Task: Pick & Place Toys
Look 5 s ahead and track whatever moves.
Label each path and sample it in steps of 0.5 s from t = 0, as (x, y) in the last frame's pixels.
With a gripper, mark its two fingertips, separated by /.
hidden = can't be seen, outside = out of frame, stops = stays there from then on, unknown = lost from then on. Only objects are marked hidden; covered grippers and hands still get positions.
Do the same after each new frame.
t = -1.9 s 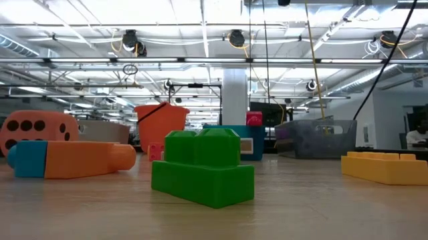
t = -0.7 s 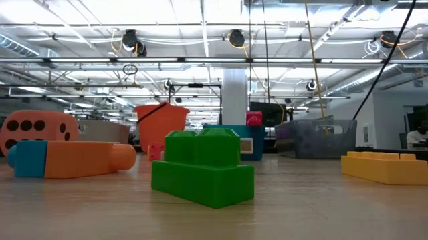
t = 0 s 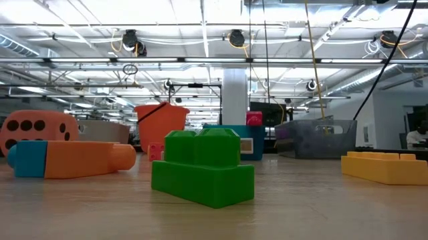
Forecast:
blue toy block: hidden hidden hidden (219, 37) (223, 93) hidden hidden hidden hidden hidden hidden
robot's left gripper: outside outside outside outside outside outside outside outside outside (90, 60)/(89, 34) (52, 101)/(41, 88)
robot's right gripper: outside outside outside (220, 7)/(220, 7) (219, 90)/(219, 90) (221, 127)/(222, 127) (220, 133)/(222, 134) (219, 87)/(224, 90) (234, 20)/(236, 28) (256, 29)/(257, 39) (288, 17)/(285, 29)

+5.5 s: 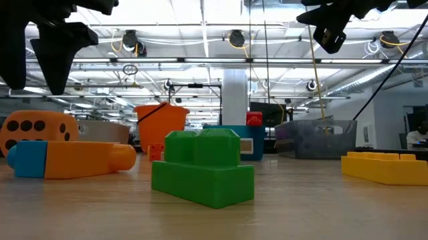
blue single-stud toy block: (28, 159) (28, 159) (29, 159) (34, 159) (44, 159) (52, 159) (72, 142) (123, 87) (193, 20) (226, 5) (232, 2)
orange toy block: (89, 159) (89, 159) (89, 159) (91, 159) (101, 159) (108, 159) (114, 159) (118, 159) stops
robot's left gripper: (58, 96)/(21, 93) (49, 122)/(8, 122) (43, 149)/(3, 155) (55, 157)/(23, 164) (65, 156)/(35, 162) (65, 163)/(37, 169) (66, 170)/(55, 173) (111, 96)/(112, 88) (188, 35)/(193, 19) (227, 13)/outside (228, 6)/outside
robot's right gripper: (301, 9)/(297, 22) (301, 9)/(297, 22) (297, 13)/(294, 25) (296, 14)/(293, 26) (294, 16)/(291, 28) (294, 16)/(291, 27) (294, 15)/(291, 26) outside outside outside outside

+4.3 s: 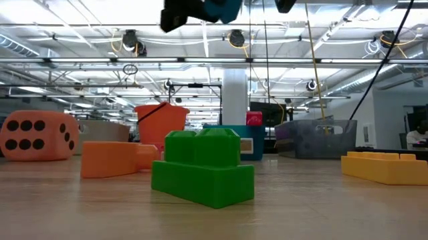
blue single-stud toy block: (223, 6) (231, 3) (232, 1) (238, 0) (242, 0) (244, 0) (245, 1) hidden (230, 92) (234, 129) hidden
robot's left gripper: (216, 21)/(220, 6) (228, 8)/outside (227, 6)/outside (229, 4)/outside (235, 3)/outside (236, 2)/outside outside outside outside outside outside
robot's right gripper: outside outside outside outside outside outside outside outside (229, 91)/(229, 91) (232, 124)/(233, 124) (222, 54)/(226, 65)

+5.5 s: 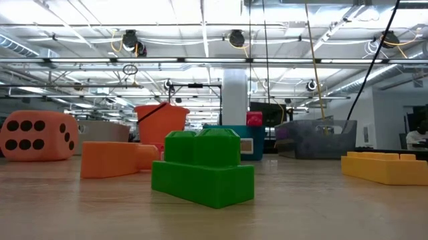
robot's left gripper: outside outside outside outside outside outside outside (167, 82)/(169, 72) (171, 108)/(180, 104) (171, 133)/(180, 134) (169, 141)/(175, 142)

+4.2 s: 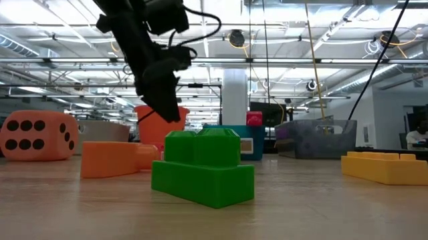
robot's left gripper: (173, 121)/(181, 119) (172, 139)/(179, 140) (167, 147)/(172, 149) (164, 152)/(170, 153) (165, 152)/(170, 152) (179, 92)/(184, 86) outside outside outside outside outside

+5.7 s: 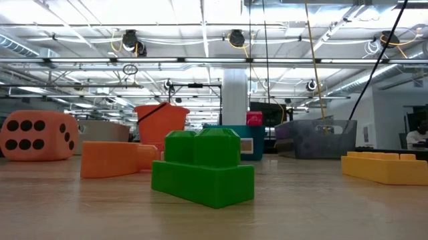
small yellow toy block: hidden (233, 4) (220, 83) (218, 106) (218, 122) (218, 126) (219, 130) stops
red toy block: (159, 152) (159, 152) (159, 152) (159, 152) (159, 152) (159, 152) (159, 152) (159, 152) (159, 152) (163, 146) (182, 59)
robot's left gripper: outside outside outside outside outside outside (159, 50)/(152, 33) (164, 118)/(162, 113) (162, 159)/(162, 159) (168, 154)/(169, 154) (181, 68)/(181, 64)
robot's right gripper: outside outside (220, 76)/(220, 76) (215, 111)/(215, 111) (217, 109)/(220, 113) (203, 15)/(205, 28) (214, 1)/(218, 11) (221, 14)/(228, 21) (221, 15)/(228, 22) (222, 16)/(228, 22) outside

